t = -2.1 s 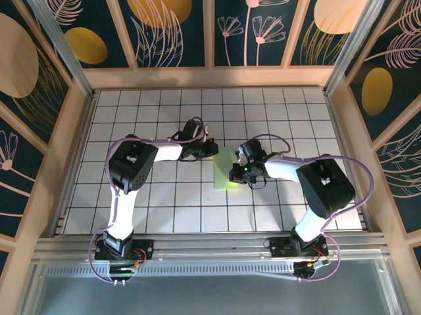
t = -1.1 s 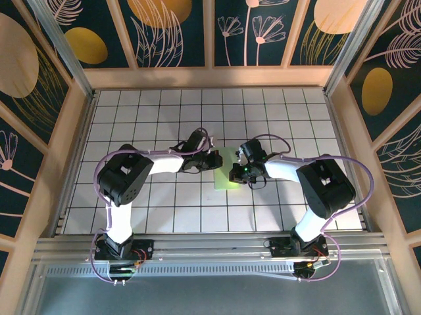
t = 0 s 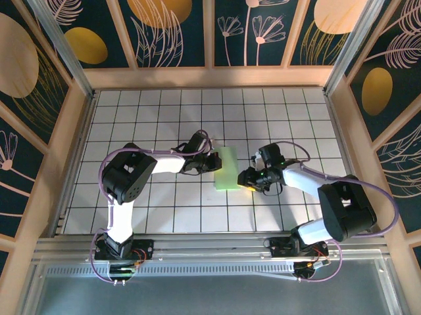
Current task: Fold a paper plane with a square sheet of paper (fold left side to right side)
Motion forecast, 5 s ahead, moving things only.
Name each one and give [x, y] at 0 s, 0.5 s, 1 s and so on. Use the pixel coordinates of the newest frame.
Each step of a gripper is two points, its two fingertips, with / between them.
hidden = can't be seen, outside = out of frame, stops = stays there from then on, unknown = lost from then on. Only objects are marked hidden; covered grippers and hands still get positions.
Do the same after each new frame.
robot's left gripper: [220, 166]/[220, 166] [220, 166]/[220, 166] [220, 166]/[220, 166] [220, 166]/[220, 166] [220, 166]/[220, 166] [216, 160]/[220, 160] [228, 174]/[240, 181] [231, 178]/[244, 189] [235, 182]/[238, 185] [237, 178]/[237, 178] [232, 175]/[232, 175]
robot's right gripper: [238, 184]/[245, 187] [236, 186]/[242, 188] [235, 183]/[240, 186] [232, 176]/[237, 179] [232, 164]/[236, 167] [234, 164]/[234, 164] [235, 164]/[235, 164] [235, 165]/[235, 165] [235, 164]/[235, 164] [239, 149]/[244, 153] [252, 165]/[252, 165]

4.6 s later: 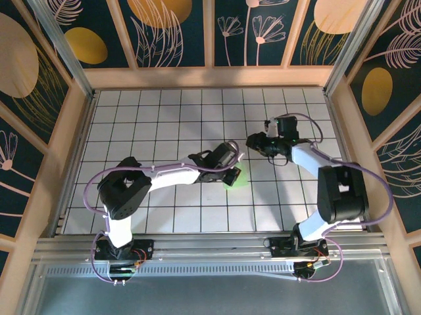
robot's left gripper: [236, 174]/[236, 174] [232, 174]/[232, 174] [232, 174]/[232, 174] [231, 174]/[231, 174] [231, 174]/[231, 174] [225, 176]/[225, 176] [223, 172]/[223, 172] [221, 171]/[221, 171] stops
robot's right gripper: [245, 144]/[251, 147] [247, 175]/[247, 175] [240, 185]/[240, 185] [240, 186]/[240, 186] [239, 183]/[239, 183] stops

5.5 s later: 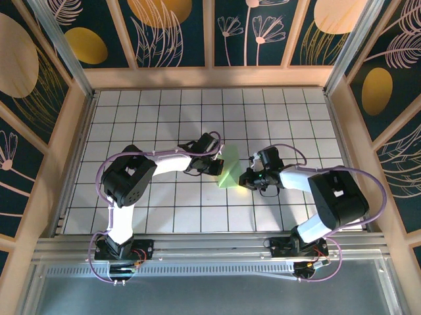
robot's left gripper: [219, 170]/[219, 170] [219, 170]/[219, 170] [220, 170]/[220, 170] [220, 170]/[220, 170] [218, 168]/[221, 169] [219, 166]/[220, 166] [226, 182]/[226, 182] [228, 180]/[228, 180] [225, 181]/[226, 181] stops
robot's right gripper: [239, 184]/[239, 184] [233, 172]/[233, 172] [227, 170]/[227, 170] stops

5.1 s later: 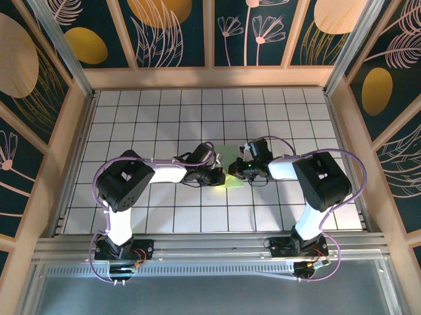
robot's left gripper: [224, 182]/[224, 182] [224, 182]/[224, 182] [224, 182]/[224, 182] [224, 182]/[224, 182] [224, 182]/[224, 182] [224, 182]/[224, 182] [226, 179]/[227, 179] [230, 175]/[231, 175] [228, 180]/[228, 180] [228, 181]/[228, 181] [227, 184]/[227, 184]
robot's right gripper: [228, 173]/[228, 173] [227, 170]/[227, 170] [226, 175]/[226, 175] [228, 170]/[228, 170] [239, 159]/[239, 159] [233, 165]/[233, 165] [233, 170]/[233, 170] stops

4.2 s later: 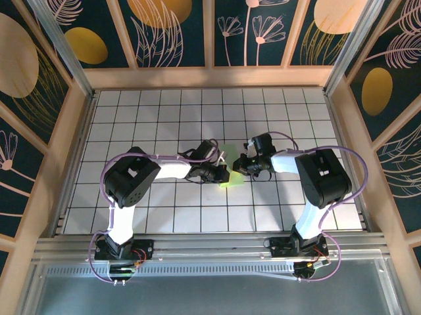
light green paper: [230, 165] [229, 165] [229, 165] [229, 165] [228, 165] [228, 164] [228, 164] [226, 163] [224, 162] [221, 161] [225, 145]
robot's left gripper: [228, 180]/[228, 180] [228, 182]/[228, 182] [227, 185]/[228, 185] [227, 187]/[227, 187] [225, 190]/[225, 190] [213, 171]/[218, 170] [218, 167]/[223, 166] [217, 163]/[217, 163] [216, 162]/[216, 162] [214, 162]/[215, 162] [197, 151]/[209, 147]
robot's right gripper: [233, 170]/[233, 170] [233, 170]/[233, 170] [233, 170]/[233, 170] [233, 170]/[233, 170] [232, 170]/[232, 170] [234, 156]/[240, 158] [241, 156]/[251, 161] [235, 160]/[243, 164] [224, 159]/[231, 162] [223, 159]/[223, 159] [227, 146]/[227, 146]

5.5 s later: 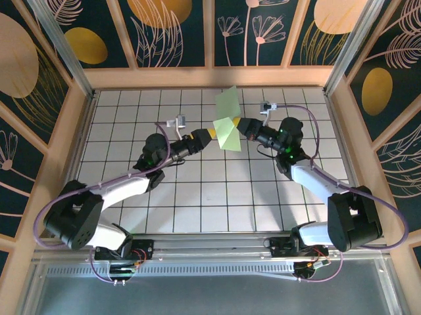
light green paper: [228, 121] [227, 119] [224, 118] [221, 118] [209, 145] [209, 164] [211, 169] [213, 169] stops
robot's left gripper: [207, 135]/[214, 131] [224, 133]/[224, 130] [224, 132]/[224, 132] [218, 131]/[218, 131] [201, 155]/[201, 155] [199, 174]/[200, 175] [215, 177]/[224, 178] [211, 154]/[222, 151] [189, 157]/[198, 151] [190, 157]/[198, 152] [197, 165]/[204, 162]
robot's right gripper: [234, 120]/[234, 120] [232, 119]/[232, 119] [232, 120]/[233, 120] [246, 126]/[255, 127] [267, 135]/[284, 138] [268, 135]/[286, 138] [267, 137]/[284, 140] [254, 147]/[261, 149] [226, 167]/[226, 167] stops

